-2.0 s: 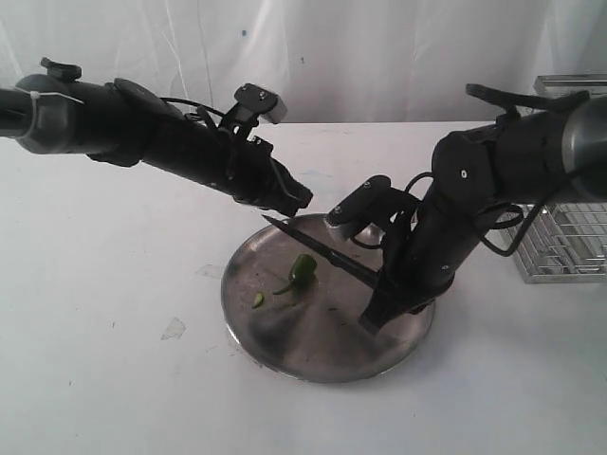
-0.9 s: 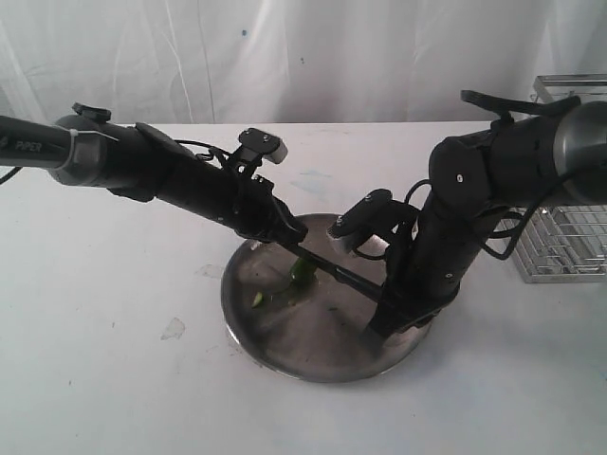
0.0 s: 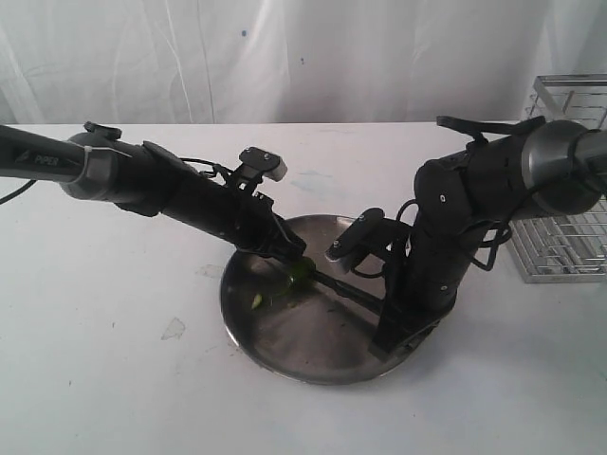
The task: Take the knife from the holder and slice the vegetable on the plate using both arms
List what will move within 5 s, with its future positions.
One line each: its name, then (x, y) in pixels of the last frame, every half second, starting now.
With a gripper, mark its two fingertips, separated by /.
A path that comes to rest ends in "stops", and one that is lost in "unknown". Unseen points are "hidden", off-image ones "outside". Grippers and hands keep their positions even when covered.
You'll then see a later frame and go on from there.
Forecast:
black knife: (348, 290) (348, 289) (349, 282) (349, 282) (349, 282) (349, 282) (349, 281) (349, 279) (351, 274) (361, 255) (363, 262)
green pepper with stem: (300, 272) (301, 271) (305, 266) (305, 267) (305, 267) (304, 268) (304, 268) (303, 267) (306, 266) (316, 254) (318, 250)
round pepper end piece: (307, 263) (308, 261) (313, 255) (313, 255) (312, 256) (311, 256) (311, 256) (309, 254) (312, 252) (324, 239) (328, 236)
robot's left gripper: (305, 252)/(307, 252) (302, 254)/(304, 254) (290, 222)/(292, 223) (301, 229)/(303, 230) (300, 241)/(302, 241) (298, 248)/(300, 249) (299, 250)/(301, 250) (303, 252)/(305, 252) (305, 252)/(307, 253) (310, 240)/(312, 240) (306, 246)/(308, 247)
robot's right gripper: (400, 344)/(408, 332) (402, 340)/(410, 328) (402, 337)/(410, 325) (402, 337)/(410, 325) (402, 336)/(410, 325) (401, 332)/(410, 320) (405, 325)/(412, 312) (402, 318)/(410, 304) (411, 307)/(419, 292) (407, 295)/(415, 283) (414, 314)/(423, 302)

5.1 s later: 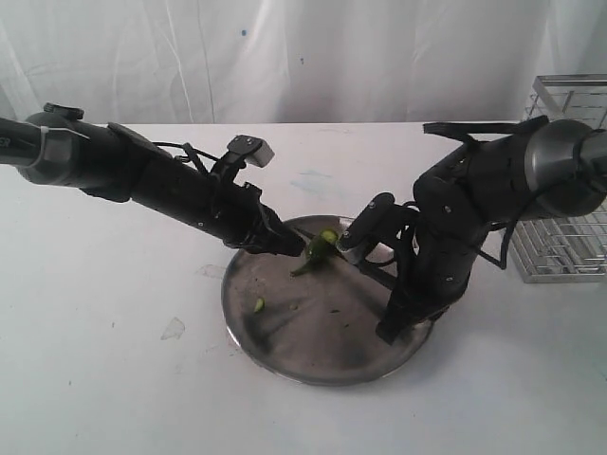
black knife: (362, 265) (349, 285) (347, 288) (348, 287) (351, 284) (355, 274) (358, 264) (358, 286) (375, 274) (365, 264) (379, 240)
round metal plate: (329, 300) (319, 315) (318, 317) (319, 315) (324, 312) stops
green pepper with stem: (318, 249) (303, 263) (300, 266) (299, 267) (298, 268) (296, 269) (295, 271) (292, 273) (282, 279) stops
thin pepper slice: (259, 304) (251, 328) (249, 332) (252, 332) (259, 334) (265, 336) stops
round pepper end piece: (328, 236) (312, 253) (309, 256) (308, 257) (307, 256) (306, 255) hidden (372, 209) (372, 209) hidden hidden
robot's left gripper: (305, 248)/(307, 249) (295, 244)/(297, 245) (298, 237)/(300, 237) (297, 248)/(299, 249) (294, 258)/(296, 259) (291, 261)/(293, 261) (293, 223)/(296, 223) (273, 229)/(275, 229) (237, 299)/(240, 298) (246, 291)/(249, 291) (292, 282)/(312, 286)
robot's right gripper: (413, 321)/(422, 309) (398, 345)/(407, 334) (397, 345)/(406, 334) (397, 346)/(407, 335) (403, 334)/(412, 322) (412, 317)/(420, 303) (404, 305)/(413, 293) (408, 346)/(418, 335) (410, 340)/(423, 333) (388, 347)/(399, 340) (422, 294)/(435, 287)

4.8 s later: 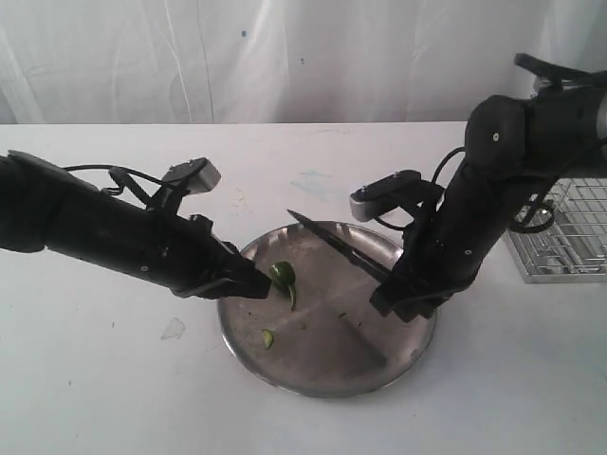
black knife: (359, 259) (408, 212) (405, 218) (405, 218) (405, 219) (404, 221) (402, 222) (398, 225) (325, 275) (329, 286) (333, 294)
green pepper with stem: (284, 279) hidden (285, 283) (292, 291) hidden hidden hidden (314, 285) stops
robot's left gripper: (268, 288)/(271, 287) (276, 286)/(323, 285) (273, 268)/(316, 260) (293, 265)/(319, 266) (326, 247)/(343, 269) (331, 265)/(346, 287) (324, 255)/(352, 296) (285, 115)/(288, 117) (276, 246)/(278, 249) (268, 168)/(270, 168) (282, 202)/(282, 202)
robot's right gripper: (396, 322)/(408, 314) (435, 278)/(449, 273) (430, 284)/(444, 279) (429, 284)/(443, 279) (428, 286)/(443, 281) (428, 287)/(443, 282) (428, 287)/(443, 283) (419, 292)/(434, 288) (343, 345)/(361, 341) (337, 358)/(356, 355) (347, 368)/(365, 365)

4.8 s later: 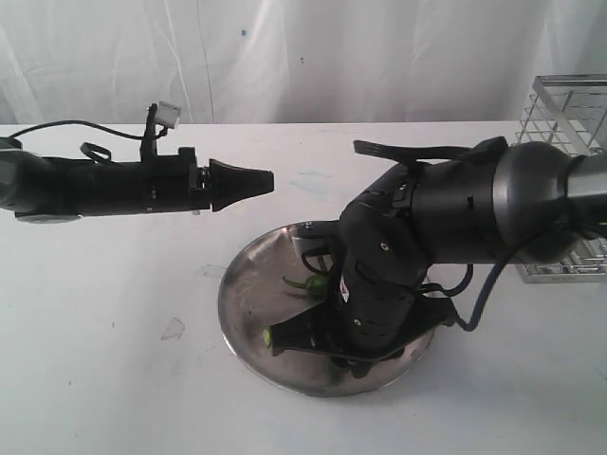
black knife: (332, 292) (334, 297) (334, 299) (333, 303) (331, 310) (331, 312) (331, 312) (337, 323) (345, 333) (349, 336) (351, 337)
round metal plate: (327, 309) (327, 309) (327, 309) (327, 309) (327, 309) (329, 308) (330, 309) (331, 310) (332, 311) (335, 311) (340, 311)
thin pepper slice: (267, 337) (267, 337) (267, 337) (267, 337) (267, 337) (269, 335) (269, 335) (270, 336) (272, 339) (275, 340) (282, 339)
robot's left gripper: (280, 184)/(280, 184) (298, 217)/(298, 217) (310, 226)/(311, 226) (326, 248)/(327, 249) (308, 269)/(309, 269) (309, 207)/(310, 207) (333, 255)/(334, 256) (328, 267)/(330, 267) (327, 268)/(329, 268) (329, 251)/(331, 251) (330, 276)/(332, 276)
robot's right gripper: (341, 365)/(360, 362) (345, 373)/(363, 369) (340, 379)/(358, 376) (341, 380)/(359, 377) (344, 395)/(363, 391) (345, 396)/(363, 393) (344, 395)/(362, 391) (356, 405)/(375, 400) (387, 420)/(404, 412) (389, 427)/(406, 419) (389, 427)/(407, 420)

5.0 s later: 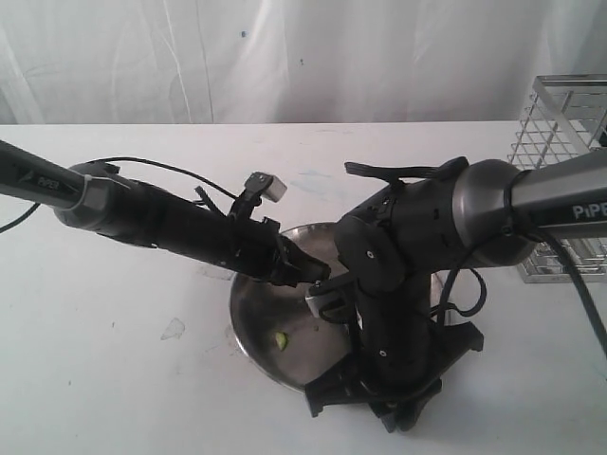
black knife: (351, 337) (354, 337) (359, 337) (360, 350) (360, 357) (353, 326) (348, 311) (348, 319) (351, 322) (357, 323) (366, 336)
round metal plate: (340, 311) (346, 310) (346, 310) (347, 312) (348, 313) (344, 310) (344, 307) (350, 306) (353, 310) (356, 316) (358, 321)
green pepper with stem: hidden hidden hidden hidden hidden (323, 300) (324, 299) (326, 298) (331, 300) (338, 302) (345, 308)
thin pepper slice: (282, 339) (286, 339) (286, 339) (288, 341) (288, 342) (283, 336) (281, 329) (284, 326) (286, 330) (288, 336) (289, 340)
robot's left gripper: (330, 276)/(332, 276) (343, 258)/(345, 259) (344, 272)/(346, 272) (342, 278)/(343, 279) (341, 256)/(343, 257) (330, 252)/(332, 253) (327, 252)/(329, 253) (328, 253)/(330, 254) (329, 258)/(331, 259) stops
robot's right gripper: (389, 427)/(407, 420) (393, 430)/(410, 422) (393, 430)/(410, 422) (423, 449)/(440, 438) outside/(435, 449) (380, 416)/(397, 406) (383, 392)/(399, 384) (375, 404)/(391, 397) (381, 410)/(397, 402) (388, 415)/(405, 408) (402, 428)/(420, 421)

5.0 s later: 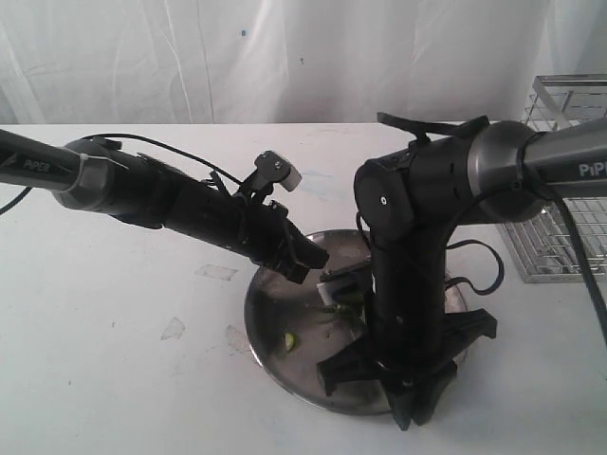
black knife: (366, 336) (363, 342) (360, 347) (364, 347) (379, 347) (395, 347) (409, 346) (411, 342) (387, 341) (369, 333) (351, 325)
round metal plate: (358, 321) (358, 321) (358, 321) (358, 321) (358, 322) (358, 322) (357, 323) (355, 325) (352, 323) (339, 313) (326, 303)
green pepper with stem: (345, 308) (346, 311) (346, 313) (347, 314) (352, 319) (357, 325) (363, 327) (370, 325) (356, 336) (335, 327) (315, 317)
thin pepper slice: (289, 340) (289, 340) (289, 340) (289, 340) (289, 341) (289, 342) (289, 344) (285, 346) (283, 344) (272, 333) (261, 322)
robot's left gripper: (328, 259)/(329, 260) (337, 266)/(338, 267) (342, 263)/(343, 264) (345, 275)/(347, 275) (350, 291)/(352, 292) (346, 310)/(348, 311) (350, 312)/(352, 312) (342, 295)/(345, 296) (340, 258)/(343, 259) (295, 234)/(297, 235) (299, 268)/(301, 269)
robot's right gripper: (402, 428)/(420, 421) (393, 440)/(411, 434) (391, 440)/(409, 434) (387, 438)/(406, 432) (390, 448)/(408, 443) (458, 429)/(476, 415) (486, 409)/(502, 389) (496, 400)/(505, 384) (463, 425)/(471, 410) (442, 431)/(451, 417) (406, 405)/(416, 392)

